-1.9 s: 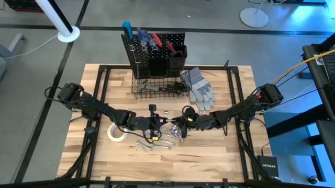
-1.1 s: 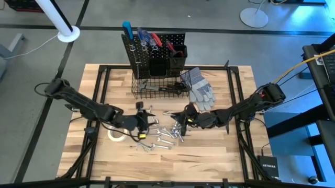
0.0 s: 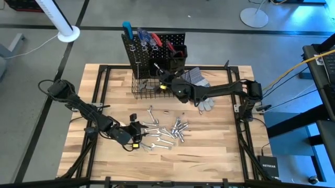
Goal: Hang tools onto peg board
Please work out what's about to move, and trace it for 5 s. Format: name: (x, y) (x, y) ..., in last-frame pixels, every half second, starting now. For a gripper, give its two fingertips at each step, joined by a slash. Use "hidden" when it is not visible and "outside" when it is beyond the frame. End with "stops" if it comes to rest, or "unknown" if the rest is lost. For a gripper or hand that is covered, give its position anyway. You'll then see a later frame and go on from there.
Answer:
robot's right gripper: (159, 70)/(160, 69) (157, 75)/(163, 70) (156, 90)/(161, 82) (171, 136)/(171, 127) (177, 140)/(178, 132) (185, 141)/(186, 132) (184, 132)/(185, 124) (185, 126)/(186, 119) (186, 126)/(186, 119) (185, 121)/(185, 117) (184, 121)/(184, 117)

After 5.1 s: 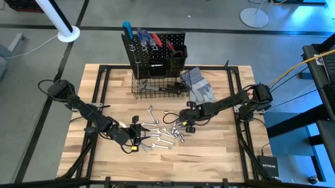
robot's right gripper: (184, 120)/(185, 116) (183, 114)/(184, 108) (182, 115)/(183, 110) (179, 114)/(180, 109) (179, 112)/(180, 111) (169, 104)/(169, 102) (158, 80)/(159, 78) (159, 70)/(160, 67) (159, 70)/(162, 65) (172, 100)/(174, 93) (190, 121)/(191, 115)

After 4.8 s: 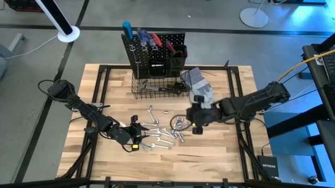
robot's right gripper: (186, 118)/(187, 111) (198, 117)/(200, 111) (198, 115)/(202, 111) (198, 114)/(203, 110) (200, 113)/(202, 111) (200, 113)/(202, 112) (199, 116)/(200, 115) (191, 116)/(192, 114) (182, 114)/(183, 112) (173, 104)/(173, 102) (163, 90)/(164, 88)

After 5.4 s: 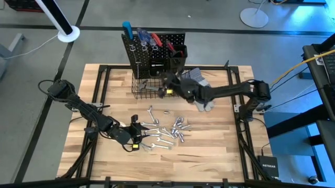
robot's left gripper: (149, 130)/(150, 135) (149, 130)/(150, 135) (149, 130)/(150, 135) (149, 130)/(150, 135) (154, 124)/(155, 130) (156, 116)/(158, 123) (157, 116)/(159, 123) (157, 116)/(159, 123) (158, 117)/(158, 121) (157, 119)/(158, 122) (159, 109)/(161, 113)
robot's right gripper: (157, 73)/(159, 72) (158, 69)/(160, 67) (160, 68)/(164, 64) (169, 106)/(171, 100) (184, 134)/(185, 128) (182, 128)/(184, 122) stops

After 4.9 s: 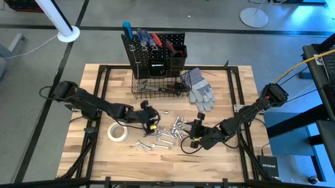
robot's left gripper: (159, 114)/(160, 118) (158, 81)/(160, 85) (154, 66)/(156, 69) (153, 65)/(157, 71) (149, 81)/(152, 87) (151, 106)/(153, 113) (163, 113)/(165, 119) (166, 111)/(167, 117) (167, 108)/(168, 115) (166, 112)/(167, 117) (166, 114)/(166, 116)

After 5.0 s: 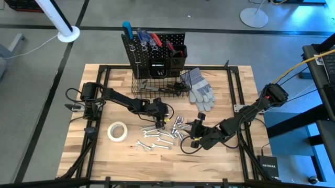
short chrome socket: hidden hidden hidden (155, 66) (155, 72) stops
slim chrome socket: (176, 122) (176, 122) (176, 122) (176, 122) (176, 122) (176, 122) (176, 122) (176, 122) (176, 122) (174, 121) (170, 119)
robot's left gripper: (166, 114)/(166, 116) (169, 113)/(169, 115) (159, 82)/(160, 84) (154, 65)/(156, 68) (154, 68)/(159, 74) (155, 111)/(155, 118) (148, 124)/(149, 130) stops

